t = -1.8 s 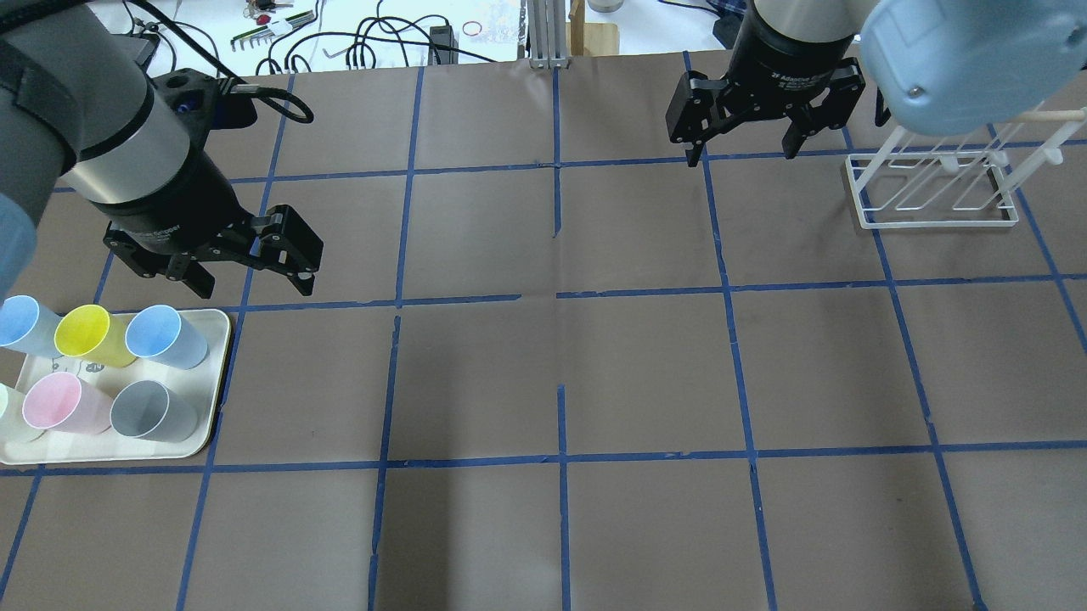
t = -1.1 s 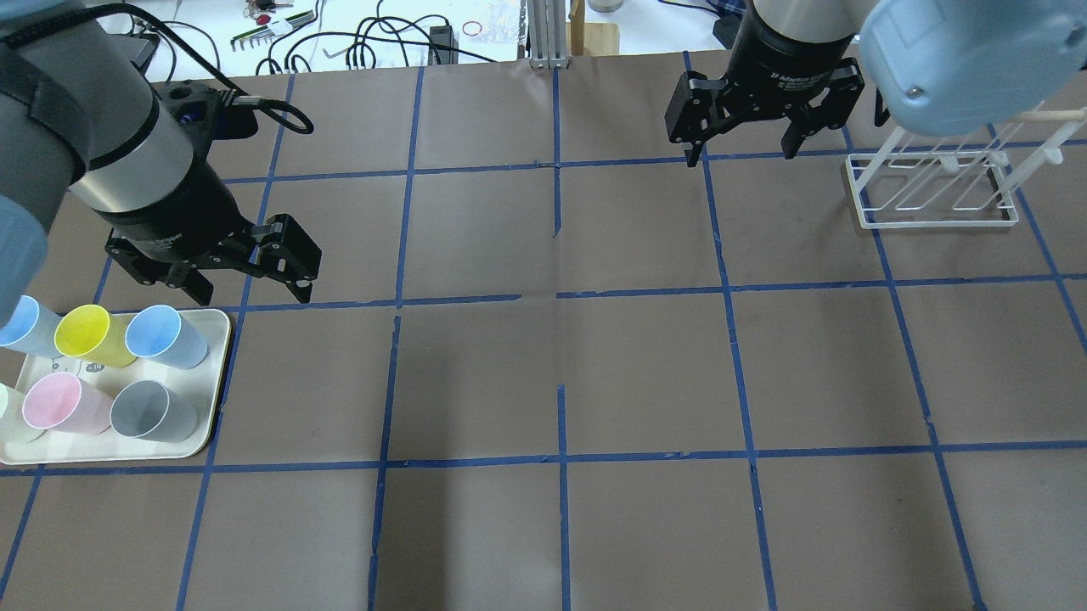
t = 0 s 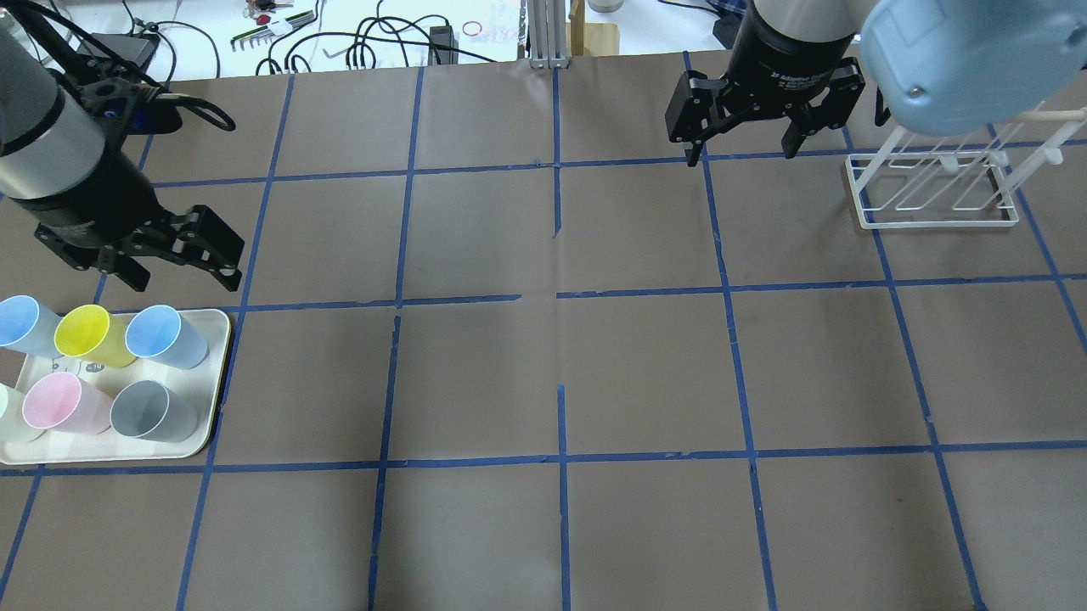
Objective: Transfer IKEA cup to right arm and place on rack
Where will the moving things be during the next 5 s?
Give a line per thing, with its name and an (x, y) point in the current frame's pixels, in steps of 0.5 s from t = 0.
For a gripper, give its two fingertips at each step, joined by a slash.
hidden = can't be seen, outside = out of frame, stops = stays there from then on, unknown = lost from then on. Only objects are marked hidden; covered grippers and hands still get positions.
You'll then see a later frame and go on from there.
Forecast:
light blue cup: (166, 336) (166, 336) (166, 336) (166, 336) (166, 336) (166, 336) (166, 336) (170, 336) (162, 315) (210, 269) (360, 197)
robot's left gripper: (151, 284)/(235, 284) (61, 266)/(132, 282) (66, 272)/(118, 295) (92, 288)/(125, 306) (116, 305)/(144, 320) (127, 311)/(153, 326) (134, 316)/(160, 330) (151, 327)/(156, 329) (141, 312)/(142, 312) (178, 274)/(179, 274) (335, 217)/(337, 215)
robot's right gripper: (691, 160)/(780, 154) (691, 160)/(779, 155) (691, 160)/(780, 155) (691, 160)/(780, 155) (691, 160)/(779, 154) (690, 160)/(779, 154) (690, 159)/(780, 154) (694, 157)/(783, 152) (716, 144)/(805, 140) (835, 145)/(926, 139) (959, 179)/(1051, 188)

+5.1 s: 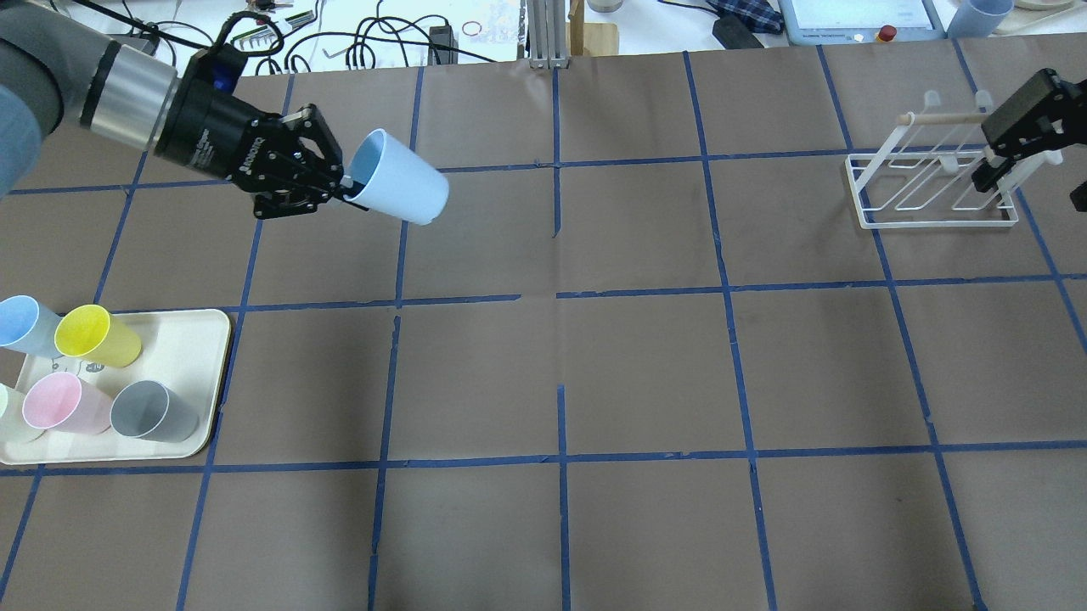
light blue cup: (399, 178) (531, 129) (595, 103) (640, 113) (657, 112) (663, 108) (664, 105) stops
robot's left gripper: (375, 201)/(376, 200) (514, 165)/(514, 162) (581, 147)/(581, 144) (625, 158)/(624, 155) (644, 155)/(643, 152) (650, 153)/(649, 150) (650, 150)/(650, 147) (650, 149)/(650, 146) (650, 150)/(650, 147) (650, 149)/(649, 146) (652, 153)/(650, 137)
robot's right gripper: (977, 188)/(1066, 206) (1021, 195)/(1083, 254) (1018, 188)/(1056, 276) (983, 146)/(1005, 255) (855, 74)/(866, 190) (747, 50)/(758, 170) (724, 55)/(736, 166) (678, 45)/(688, 154) (662, 44)/(672, 152) (654, 58)/(663, 141) (657, 56)/(665, 136)

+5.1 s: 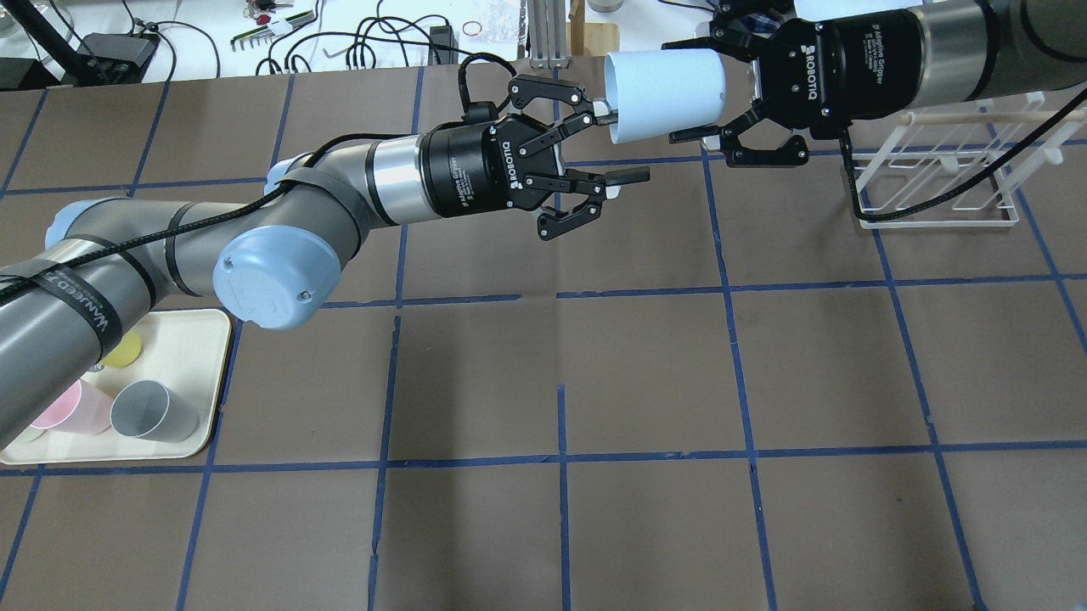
light blue cup: (664, 93) (684, 92) (727, 116) (803, 164) (894, 158) (939, 146) (942, 151) (945, 157) (946, 165) (938, 178) (934, 183)
robot's left gripper: (652, 161)/(648, 124) (633, 168)/(625, 96) (570, 194)/(579, 134) (493, 208)/(520, 162) (432, 212)/(474, 178) (341, 206)/(412, 193) (291, 217)/(370, 217) (261, 261)/(347, 262) (240, 273)/(327, 270) (232, 306)/(320, 302) (212, 312)/(302, 310)
robot's right gripper: (658, 54)/(666, 133) (671, 41)/(679, 121) (709, 78)/(729, 150) (775, 141)/(817, 182) (867, 142)/(920, 154) (907, 141)/(961, 135) (918, 143)/(971, 135) (924, 150)/(975, 143) (911, 157)/(962, 149) (877, 136)/(947, 124) (776, 128)/(851, 111)

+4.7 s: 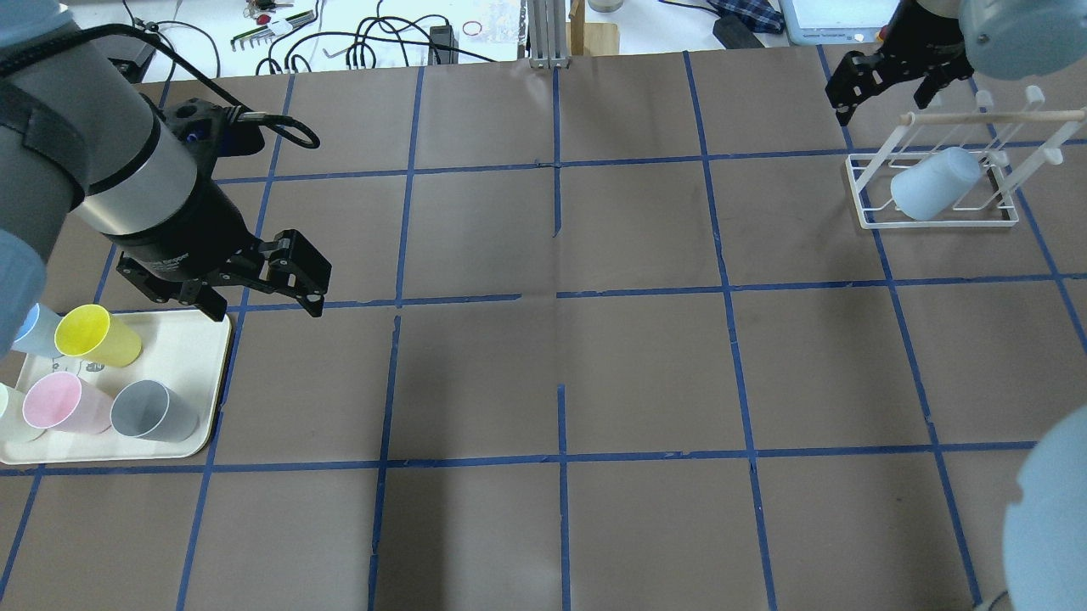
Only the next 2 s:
robot's left gripper: (228, 313)/(317, 309) (205, 312)/(296, 310) stops
robot's right gripper: (841, 125)/(912, 111) (732, 139)/(811, 122) (702, 176)/(791, 161) (712, 190)/(805, 179) (717, 192)/(810, 181)

